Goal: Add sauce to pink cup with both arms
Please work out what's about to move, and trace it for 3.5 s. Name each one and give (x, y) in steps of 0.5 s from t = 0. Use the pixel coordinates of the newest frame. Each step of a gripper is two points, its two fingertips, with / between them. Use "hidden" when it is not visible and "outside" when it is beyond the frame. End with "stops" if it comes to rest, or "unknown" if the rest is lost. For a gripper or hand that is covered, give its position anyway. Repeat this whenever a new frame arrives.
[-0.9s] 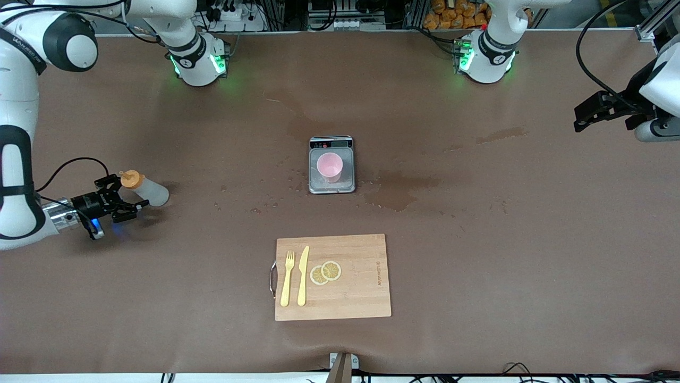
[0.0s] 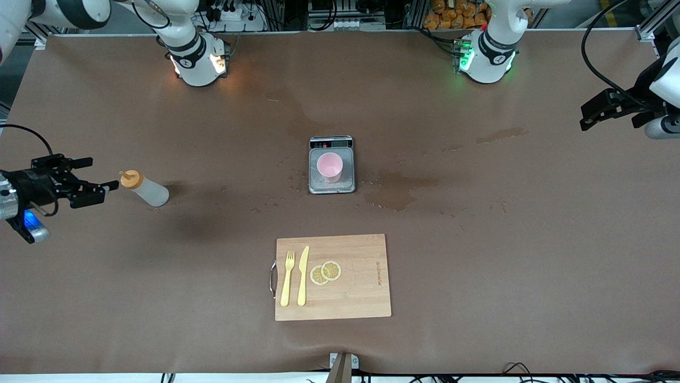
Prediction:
robot's right gripper: (93, 161)/(116, 183) (103, 147)/(138, 165) (77, 144)/(119, 155) (58, 141)/(100, 147) (39, 145)/(81, 148) (31, 146)/(75, 149) (27, 145)/(72, 149) (24, 145)/(70, 149)

